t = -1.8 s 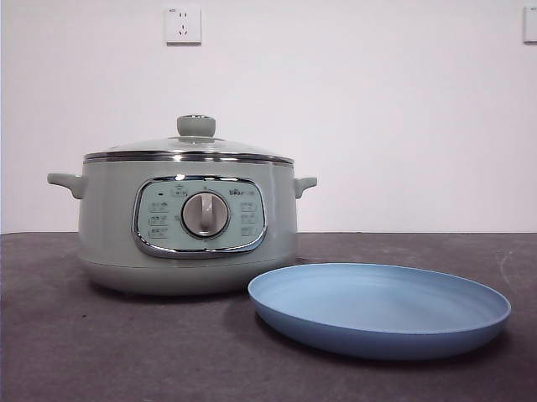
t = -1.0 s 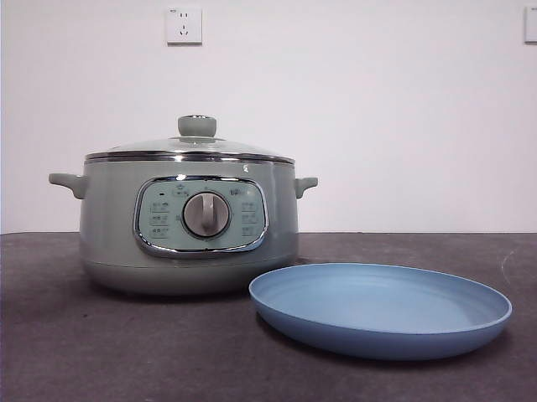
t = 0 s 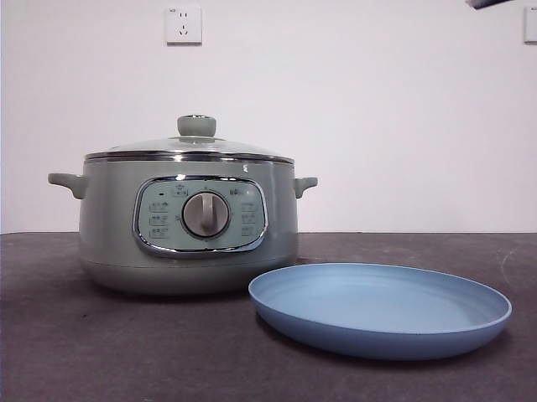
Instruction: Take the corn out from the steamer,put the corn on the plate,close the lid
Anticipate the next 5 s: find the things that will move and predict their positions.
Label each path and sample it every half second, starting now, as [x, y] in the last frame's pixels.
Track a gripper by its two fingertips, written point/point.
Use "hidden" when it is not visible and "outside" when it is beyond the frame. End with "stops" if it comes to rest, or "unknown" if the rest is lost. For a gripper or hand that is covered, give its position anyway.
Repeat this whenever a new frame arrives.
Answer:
glass steamer lid: [190, 143] [190, 143] [190, 143] [190, 143] [190, 143] [190, 143] [187, 140] [176, 70] hidden hidden hidden
left gripper: outside outside [159, 57]/[207, 39] [172, 96]/[219, 88] [184, 134]/[229, 132] [192, 137]/[223, 134] [191, 132]/[219, 130] [179, 53]/[209, 49] outside outside outside
right gripper: [436, 0]/[470, 5] [439, 0]/[474, 13] [441, 0]/[475, 17] [441, 0]/[475, 17] [441, 0]/[475, 17] [441, 0]/[475, 17] [440, 0]/[475, 17] [431, 0]/[468, 12] [341, 0]/[390, 45] [219, 52]/[284, 97] [169, 148]/[240, 168]

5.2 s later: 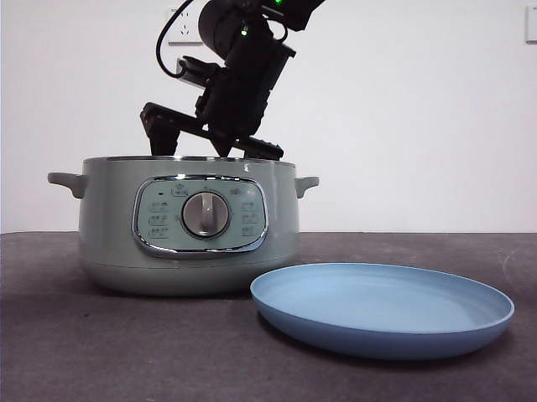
glass steamer lid: hidden hidden hidden hidden hidden hidden [105, 2] [136, 47] [172, 93] [192, 124] [192, 137]
yellow corn cob: hidden hidden [274, 5] [371, 99] [381, 251] [378, 289] stops
left gripper: outside outside outside outside outside outside outside outside [174, 77]/[206, 72] [193, 109]/[223, 105] [194, 127]/[224, 124]
right gripper: [161, 186]/[233, 198] [178, 210]/[211, 214] [259, 4]/[285, 4] [342, 109]/[382, 93] [350, 253]/[390, 242] [345, 290]/[391, 281] [338, 143]/[420, 174] outside outside outside outside

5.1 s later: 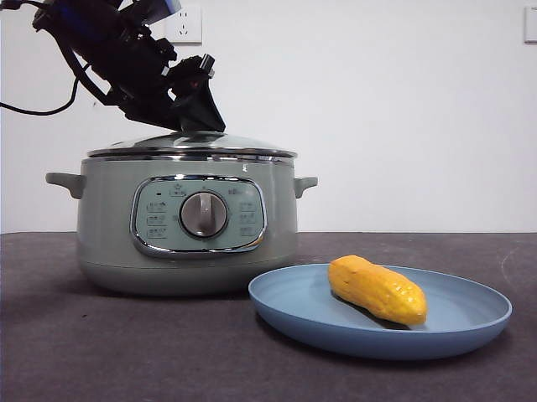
left gripper: [195, 132]/[224, 129] [191, 136]/[220, 133] [188, 137]/[221, 134] [181, 120]/[224, 117] [157, 65]/[202, 48] outside outside outside outside outside outside

